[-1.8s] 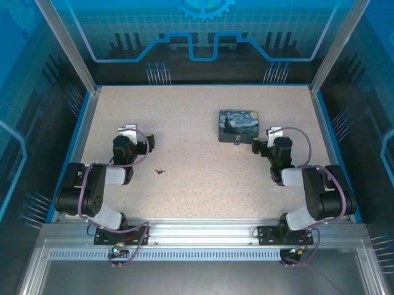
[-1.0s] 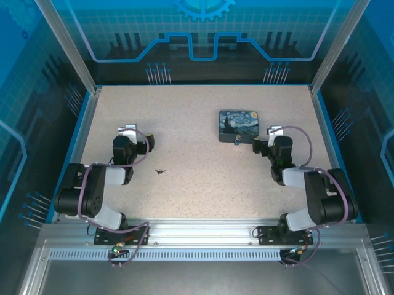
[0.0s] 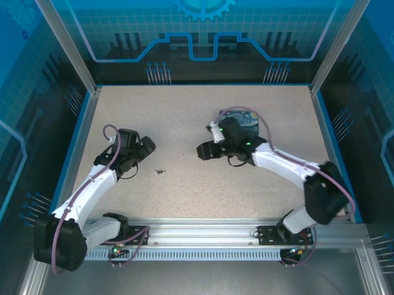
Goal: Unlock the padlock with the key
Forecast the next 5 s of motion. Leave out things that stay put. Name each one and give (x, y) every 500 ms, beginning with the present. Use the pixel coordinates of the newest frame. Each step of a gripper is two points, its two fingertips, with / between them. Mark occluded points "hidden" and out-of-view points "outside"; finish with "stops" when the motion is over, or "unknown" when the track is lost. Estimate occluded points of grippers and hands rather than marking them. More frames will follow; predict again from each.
small keys on a ring: (160, 171) (160, 171) hidden hidden hidden hidden hidden (208, 149) (213, 147) stops
robot's left gripper: (132, 159)/(149, 145) (119, 150)/(133, 132) (117, 149)/(129, 131) (118, 147)/(128, 129) (118, 147)/(129, 129) (118, 147)/(129, 129) (128, 150)/(140, 133) (175, 148)/(185, 139) (203, 141)/(207, 134) (203, 139)/(208, 133) (212, 142)/(216, 137)
robot's right gripper: (199, 151)/(211, 147) (164, 169)/(170, 164) (157, 175)/(163, 169) (157, 173)/(162, 168) (158, 173)/(162, 169) (159, 175)/(161, 174) (173, 170)/(173, 170) (207, 153)/(207, 153) (216, 147)/(216, 147) stops

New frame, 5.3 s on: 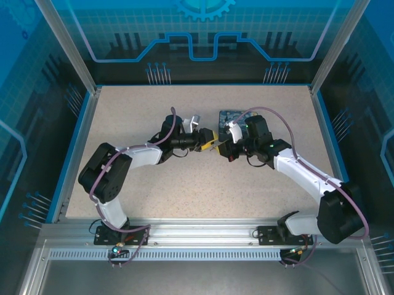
small keys on a ring: (214, 147) (214, 147) (214, 147) (214, 145) (208, 134) (209, 133) (207, 132) stops
robot's left gripper: (214, 143)/(217, 138) (216, 140)/(218, 137) (218, 139)/(219, 139) (217, 138)/(217, 137) (208, 128)/(208, 128) (205, 126)/(205, 126) (201, 124)/(201, 124) stops
robot's right gripper: (217, 148)/(217, 148) (217, 148)/(217, 148) (217, 148)/(217, 148) (218, 151)/(225, 147) (218, 140)/(226, 143) (216, 129)/(220, 135) (212, 127)/(215, 132) (207, 126)/(209, 130) (205, 128)/(207, 131) stops

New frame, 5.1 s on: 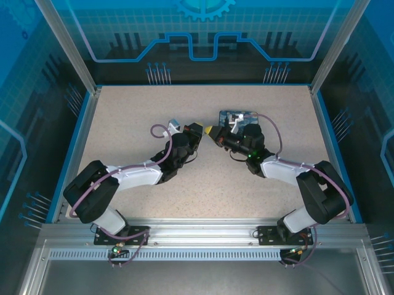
small keys on a ring: (205, 131) (212, 135) (215, 137) (215, 137) (215, 137) (216, 136) stops
robot's left gripper: (200, 125)/(200, 125) (197, 127)/(202, 120) (209, 132)/(213, 126) (214, 129)/(216, 126) (216, 132)/(217, 129) (215, 131)/(215, 131) stops
robot's right gripper: (206, 130)/(206, 130) (216, 135)/(216, 135) (217, 135)/(217, 135) (217, 136)/(217, 136) (217, 135)/(217, 135) (217, 135)/(218, 135) (226, 130)/(229, 133) (220, 131)/(222, 133) (217, 132)/(219, 134) stops

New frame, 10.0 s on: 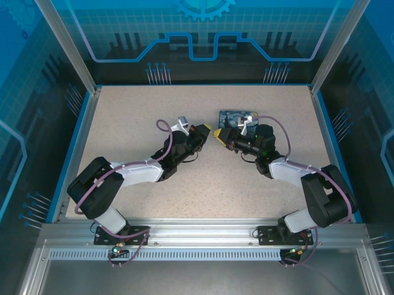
small keys on a ring: (213, 133) (211, 133) (211, 133) (210, 133) (209, 134) (224, 126) (253, 117) (262, 118) (249, 121) (235, 130) (237, 130)
Starry Night tin box: (238, 127) (238, 127) (238, 127) (238, 127) (238, 127) (238, 127) (238, 127) (238, 127) (230, 130) (215, 137) (209, 141)
small padlock: hidden hidden hidden hidden hidden (237, 141) (237, 141) (237, 141) (231, 145) (217, 153) (210, 157)
robot's left gripper: (210, 127)/(210, 127) (208, 128)/(208, 128) (207, 127)/(207, 127) (206, 127)/(206, 127) (205, 128)/(205, 128) (199, 131)/(203, 123) (195, 116)/(209, 106) (198, 122)/(215, 115) (203, 123)/(219, 117) (189, 139)/(205, 133) (179, 133)/(195, 125)
robot's right gripper: (215, 133)/(216, 134) (213, 133)/(214, 135) (212, 134)/(212, 135) (212, 134)/(212, 135) (212, 134)/(212, 134) (217, 130)/(217, 130) (263, 105)/(263, 105) (269, 117)/(269, 117) (254, 119)/(254, 119) (231, 132)/(231, 132) (243, 133)/(243, 133)

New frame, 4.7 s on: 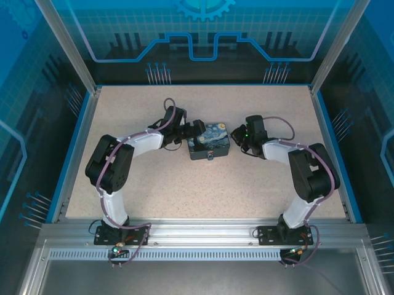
small keys on a ring: (230, 136) (241, 125) (229, 127) (218, 129) (218, 131) (218, 134) stops
Starry Night tin box: (209, 141) (209, 141) (209, 141) (209, 141) (210, 139) (211, 136) (212, 134) stops
small padlock: (210, 157) (210, 157) (210, 157) (210, 157) hidden hidden hidden (209, 147) stops
robot's left gripper: (186, 136)/(202, 129) (175, 137)/(191, 130) (191, 166)/(207, 164) (200, 161)/(217, 164) (201, 154)/(218, 159) (204, 153)/(221, 159) (212, 151)/(229, 156) (212, 149)/(227, 150) (213, 150)/(223, 150) (213, 149)/(223, 148) (209, 149)/(220, 147)
robot's right gripper: (233, 135)/(233, 135) (243, 126)/(243, 126) (220, 123)/(221, 123) (219, 129)/(220, 130) stops

